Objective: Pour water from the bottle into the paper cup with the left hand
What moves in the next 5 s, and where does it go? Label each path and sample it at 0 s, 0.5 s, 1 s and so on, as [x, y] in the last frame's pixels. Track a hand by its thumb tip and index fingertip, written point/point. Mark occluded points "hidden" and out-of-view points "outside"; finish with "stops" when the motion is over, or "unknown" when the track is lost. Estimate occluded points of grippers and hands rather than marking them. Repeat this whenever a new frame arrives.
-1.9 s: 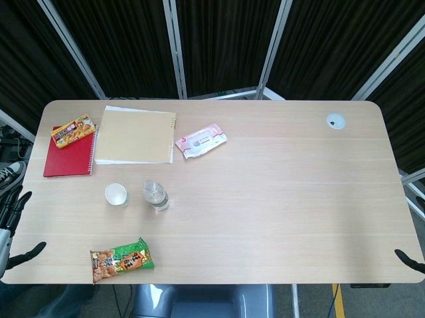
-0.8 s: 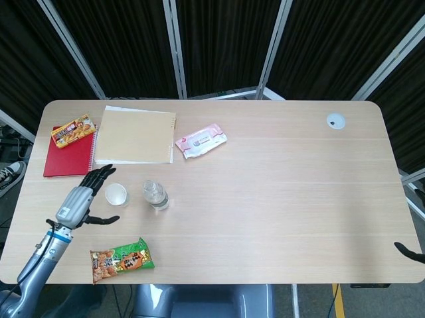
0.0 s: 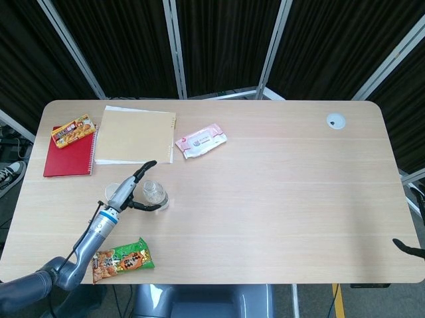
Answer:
clear plastic water bottle: [156, 195] [157, 194] [161, 192] [163, 187] [124, 166] [90, 159] [79, 172] [76, 178] [74, 177] [71, 176] [68, 175]
left robot hand: [160, 206]/[156, 162] [171, 204]/[167, 163] [174, 197]/[177, 184] [176, 193]/[179, 187] [138, 173]/[140, 167] [104, 168]/[105, 160] [89, 182]/[91, 169] [82, 189]/[87, 173] [79, 189]/[86, 172] [76, 189]/[84, 170] [74, 189]/[83, 169]

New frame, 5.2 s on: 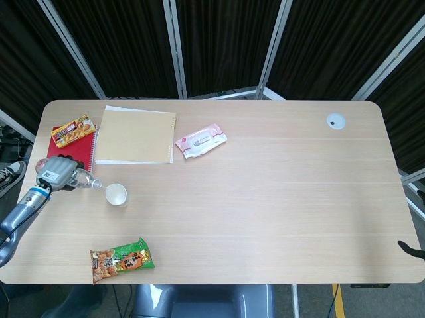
clear plastic water bottle: [68, 175] [67, 174] [67, 174] [69, 175] [76, 176] [103, 175] [154, 181] [172, 191] [170, 198] [169, 202] [169, 202]
left robot hand: [73, 189]/[82, 168] [72, 188]/[82, 168] [72, 188]/[82, 168] [75, 189]/[85, 169] [84, 187]/[89, 170] [117, 184]/[119, 176] [168, 191]/[171, 184] [185, 196]/[187, 190] [183, 202]/[184, 193] [182, 213]/[185, 186] [172, 216]/[172, 172]

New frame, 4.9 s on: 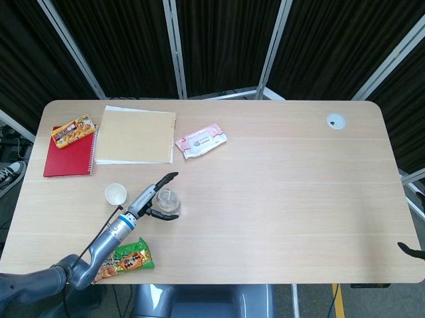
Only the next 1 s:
left robot hand: [178, 216]/[177, 174] [150, 214]/[151, 167] [93, 211]/[84, 161]

